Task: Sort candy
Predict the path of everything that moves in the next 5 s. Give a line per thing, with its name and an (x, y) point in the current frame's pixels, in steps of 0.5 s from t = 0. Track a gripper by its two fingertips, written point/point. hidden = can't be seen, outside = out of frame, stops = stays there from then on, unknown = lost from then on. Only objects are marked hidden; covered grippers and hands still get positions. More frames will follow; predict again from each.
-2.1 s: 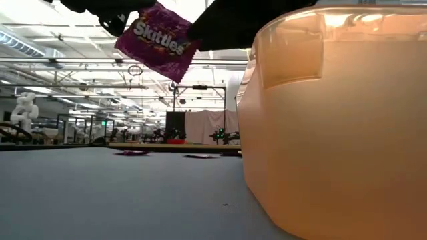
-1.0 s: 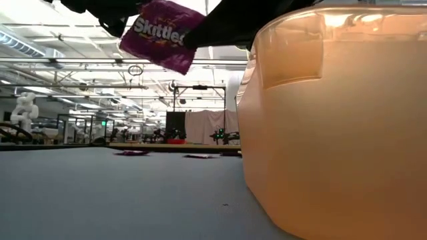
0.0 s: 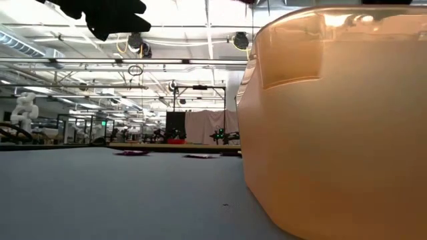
purple Skittles packet: (244, 0) hidden hidden hidden hidden (199, 7) (210, 9) (346, 2) hidden hidden hidden
robot's left gripper: (150, 26)/(143, 8) (152, 27)/(146, 11) (161, 39)/(161, 27) (161, 41)/(160, 31) (161, 41)/(160, 31) (162, 42)/(161, 32) (163, 44)/(163, 34) (159, 53)/(159, 45) (160, 64)/(163, 59) (154, 83)/(159, 82) (152, 95)/(158, 95)
robot's right gripper: outside outside outside outside outside (222, 15)/(222, 15) (230, 21)/(230, 21) outside outside outside outside

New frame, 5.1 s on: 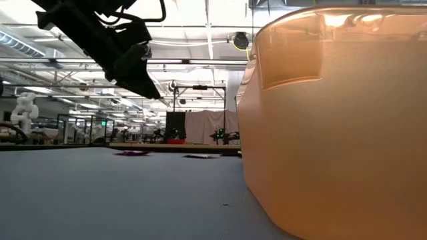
purple Skittles packet: (133, 153) (133, 153) (133, 153) (133, 153) (131, 153) (124, 153) (123, 153) (123, 153) (120, 149) (129, 153) (129, 153)
robot's left gripper: (153, 96)/(159, 96) (152, 111)/(157, 113) (137, 132)/(144, 137) (146, 144)/(152, 150) (144, 147)/(147, 152) (143, 149)/(143, 149) (137, 141)/(139, 144) (128, 146)/(135, 153) (131, 156)/(132, 156) (150, 130)/(150, 130) (114, 130)/(115, 131)

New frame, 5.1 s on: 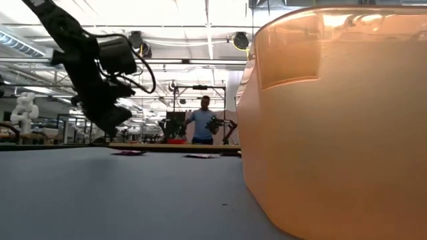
purple Skittles packet: (129, 153) (132, 153) (126, 155) (115, 159) (106, 161) (106, 161) (113, 162) (124, 162) (125, 162) (125, 162) (120, 162)
robot's left gripper: (112, 133)/(113, 135) (118, 151)/(121, 152) (119, 162)/(120, 163) (105, 159)/(103, 159) (111, 134)/(107, 133) (89, 131)/(84, 133) (97, 161)/(94, 163) (105, 160)/(102, 162) (136, 92)/(130, 90) (156, 144)/(152, 155) (147, 170)/(145, 175)
robot's right gripper: outside outside outside (160, 68)/(167, 70) (158, 77)/(165, 79) (144, 83)/(151, 85) (140, 133)/(146, 130) (141, 136)/(149, 130) (168, 63)/(172, 62) (225, 48)/(221, 42) (223, 45)/(219, 40)

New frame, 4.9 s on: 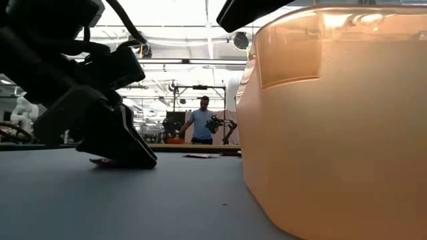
purple Skittles packet: (121, 163) (115, 160) (100, 121) (103, 91) (117, 68) (131, 44) (138, 39) (139, 40) (167, 0) hidden hidden
robot's left gripper: (149, 167)/(146, 174) (138, 163)/(138, 164) (123, 86)/(123, 86) (114, 39)/(114, 39) (115, 7)/(115, 7) (118, 8)/(108, 2) (129, 10)/(116, 0) (134, 7)/(134, 6) outside outside outside
robot's right gripper: (222, 45)/(219, 40) (223, 45)/(220, 40) (171, 25)/(181, 29) (130, 87)/(147, 86) (116, 85)/(126, 85) (156, 70)/(156, 70) (163, 64)/(163, 64) (164, 65)/(164, 65) (221, 38)/(224, 39) outside outside

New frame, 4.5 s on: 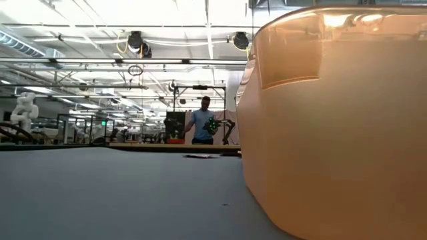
robot's left gripper: outside outside outside outside outside outside outside (187, 6)/outside (188, 35)/(194, 24) (191, 53)/(196, 44) (190, 66)/(196, 62)

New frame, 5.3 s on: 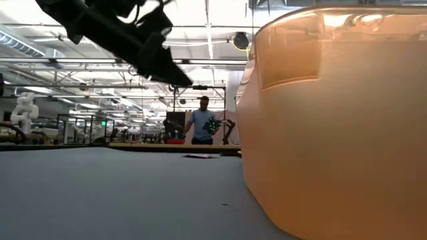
pink Skittles packet: (201, 156) (201, 156) (201, 156) (201, 156) (201, 156) (201, 156) (201, 156) (202, 154) (204, 153) (190, 149) (163, 143)
robot's left gripper: (188, 83)/(192, 82) (186, 89)/(188, 90) (189, 100)/(190, 104) (191, 129)/(190, 133) (188, 140)/(189, 141) (187, 139)/(190, 139) (186, 146)/(189, 144) (183, 150)/(188, 149) (191, 156)/(192, 156) (187, 140)/(187, 140) (162, 124)/(162, 124)
robot's right gripper: outside outside outside (274, 13)/(279, 16) (244, 57)/(248, 57) (237, 75)/(241, 74) (222, 89)/(227, 88) (217, 78)/(224, 77) (217, 76)/(224, 74) (217, 75)/(224, 74) (205, 74)/(213, 74)

